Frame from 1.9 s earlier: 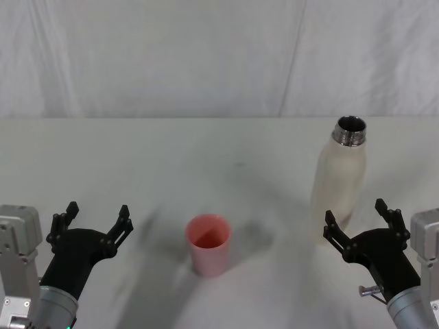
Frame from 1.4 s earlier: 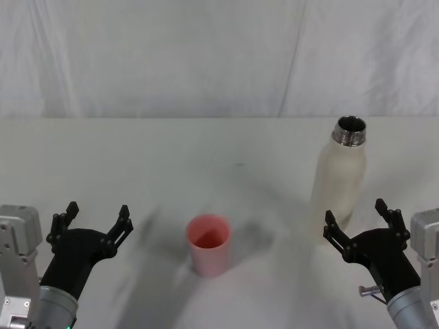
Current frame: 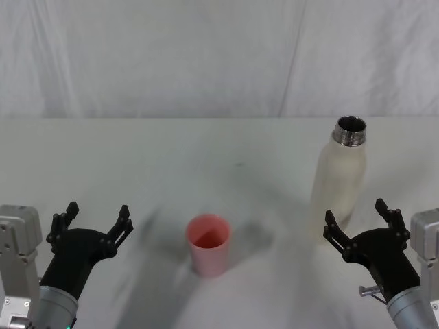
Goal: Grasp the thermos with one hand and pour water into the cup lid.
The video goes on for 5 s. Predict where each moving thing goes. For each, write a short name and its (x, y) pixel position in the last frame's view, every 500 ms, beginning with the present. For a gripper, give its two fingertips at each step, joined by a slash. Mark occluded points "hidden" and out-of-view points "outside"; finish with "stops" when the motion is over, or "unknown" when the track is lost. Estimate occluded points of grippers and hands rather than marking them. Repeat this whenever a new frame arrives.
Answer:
robot's right gripper: (329, 209)/(376, 200) (329, 209)/(376, 200) (329, 209)/(376, 200) (327, 213)/(372, 204) (326, 210)/(369, 202) (323, 205)/(364, 197) (318, 201)/(359, 192) (311, 198)/(351, 190) (307, 192)/(346, 184) stops

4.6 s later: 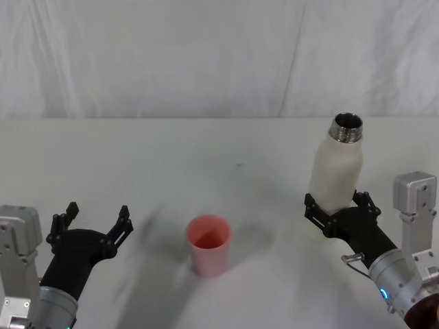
cream thermos bottle: (335, 178) (335, 178) (335, 178) (328, 169) (334, 172) (340, 176) (342, 179) (321, 189) (298, 196) (287, 194) (281, 193)
robot's right gripper: (308, 192)/(345, 184) (308, 192)/(346, 185) (308, 192)/(346, 185) (303, 183)/(343, 168) (319, 182)/(361, 159) (328, 193)/(369, 165) (330, 199)/(369, 169) (319, 207)/(350, 174) (297, 212)/(320, 176) (286, 207)/(304, 171) (285, 204)/(300, 168)

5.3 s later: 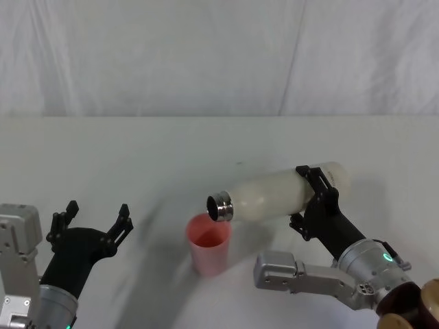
cream thermos bottle: (281, 193) (278, 190) (277, 187) (276, 185) (277, 186) (277, 187) (278, 188) (279, 188) stops
robot's right gripper: (285, 203)/(299, 168) (283, 199)/(295, 164) (283, 194)/(295, 159) (283, 194)/(294, 159) (283, 195)/(293, 160) (283, 195)/(294, 159) (283, 196)/(293, 161) (285, 197)/(295, 162) (286, 197)/(296, 161) stops

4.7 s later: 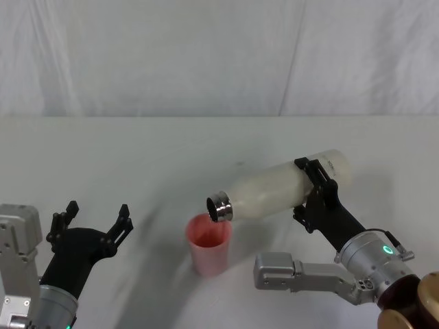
cream thermos bottle: (281, 187) (281, 185) (282, 186) (282, 187) (283, 188) (283, 191) (286, 185) (298, 176) (318, 169) (335, 169) (341, 166)
robot's right gripper: (288, 195)/(297, 160) (288, 193)/(298, 158) (290, 191)/(299, 156) (290, 191)/(299, 156) (288, 197)/(298, 162) (287, 203)/(298, 167) (287, 197)/(306, 160) (291, 191)/(321, 154) (306, 190)/(342, 158) (317, 191)/(357, 164) (318, 187)/(358, 165)

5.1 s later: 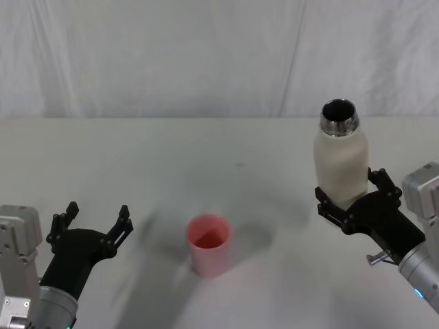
cream thermos bottle: (342, 165) (344, 163) (344, 162) (336, 161) (327, 162) (320, 164) (319, 166) (318, 169) stops
robot's right gripper: (317, 185)/(358, 164) (319, 184)/(359, 167) (316, 180)/(354, 166) (308, 180)/(345, 166) (300, 180)/(336, 167) (295, 180)/(330, 168) (291, 181)/(326, 169) (292, 185)/(327, 173) stops

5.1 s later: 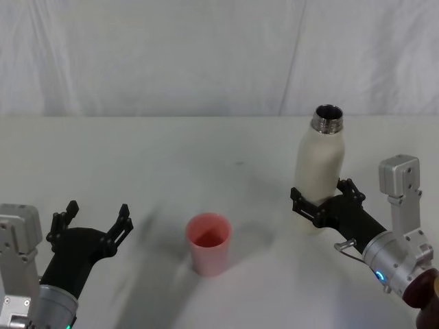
robot's right gripper: (292, 188)/(329, 175) (295, 192)/(331, 180) (294, 205)/(330, 193) (296, 215)/(332, 202) (304, 214)/(341, 201) (315, 204)/(355, 190) (320, 200)/(362, 185) (315, 200)/(358, 185) (308, 199)/(351, 183) stops

